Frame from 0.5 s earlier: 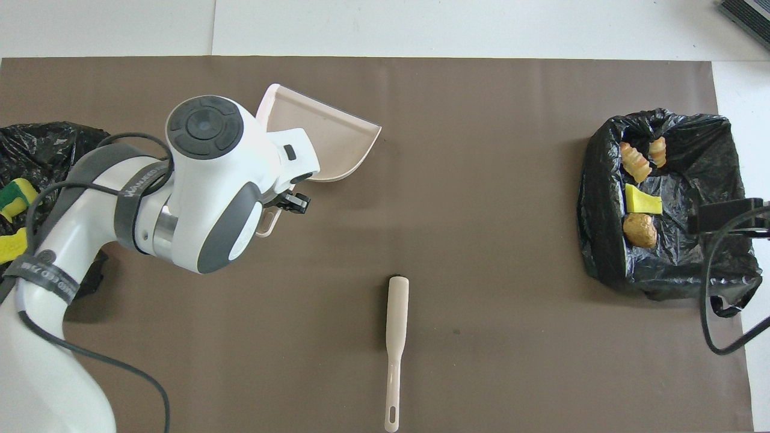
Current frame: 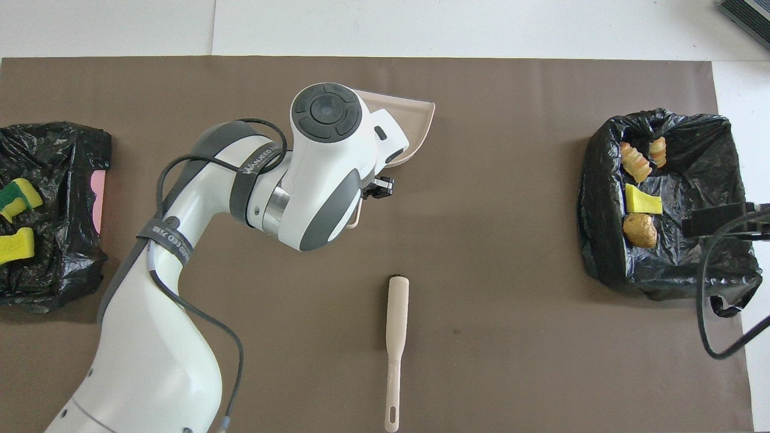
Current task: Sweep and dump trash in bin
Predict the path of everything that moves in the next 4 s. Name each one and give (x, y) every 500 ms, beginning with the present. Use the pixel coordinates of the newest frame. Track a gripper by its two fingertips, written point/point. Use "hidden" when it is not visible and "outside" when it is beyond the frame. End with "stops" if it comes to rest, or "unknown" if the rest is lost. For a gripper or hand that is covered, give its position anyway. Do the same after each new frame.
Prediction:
robot's left gripper: (363, 191)/(348, 188) (384, 191)/(369, 189) (392, 187)/(363, 186) (345, 184)/(295, 178) (186, 181)/(124, 170) (61, 187)/outside (35, 177)/outside (38, 189)/outside (39, 202)/outside
robot's right gripper: (761, 230)/(688, 228) (761, 229)/(688, 229) (760, 230)/(687, 229) (758, 230)/(685, 230) (753, 232)/(681, 232) (737, 239)/(665, 241) (743, 231)/(670, 232) (745, 231)/(673, 231) (749, 233)/(676, 234)

